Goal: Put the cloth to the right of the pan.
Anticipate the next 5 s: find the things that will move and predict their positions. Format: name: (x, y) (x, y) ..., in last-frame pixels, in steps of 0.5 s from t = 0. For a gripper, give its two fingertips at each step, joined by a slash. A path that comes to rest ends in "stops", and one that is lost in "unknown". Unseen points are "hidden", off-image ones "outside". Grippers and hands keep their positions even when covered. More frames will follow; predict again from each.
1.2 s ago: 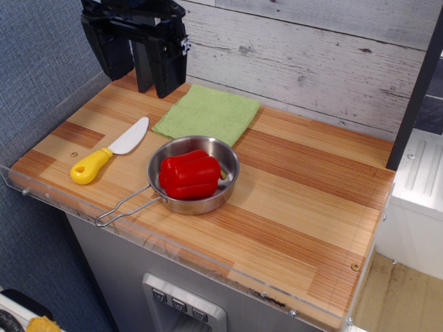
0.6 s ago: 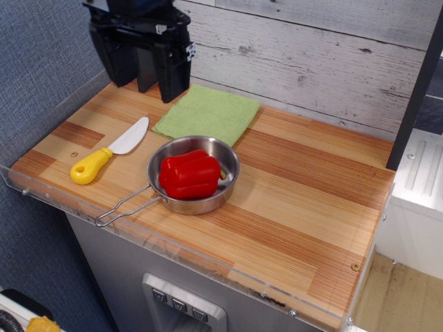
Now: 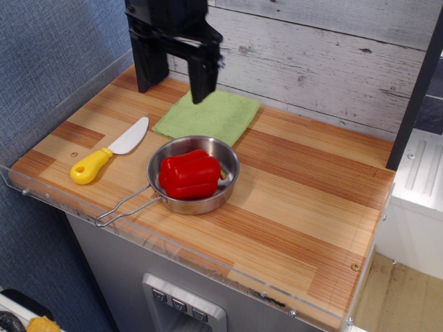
green folded cloth: (208, 116) (208, 116) (208, 116) (208, 116) (208, 116) (223, 122) (238, 128) (279, 143) (325, 166) (333, 180) (332, 181)
black robot gripper: (156, 82)/(201, 100) (186, 97)/(225, 110) (186, 105)/(224, 119) (186, 114)/(223, 128) (187, 123)/(222, 137) (202, 127)/(239, 142) (217, 132)/(256, 146) (257, 146)/(299, 163) (304, 167)/(349, 187) (314, 138)/(366, 156) (316, 64)/(377, 80)

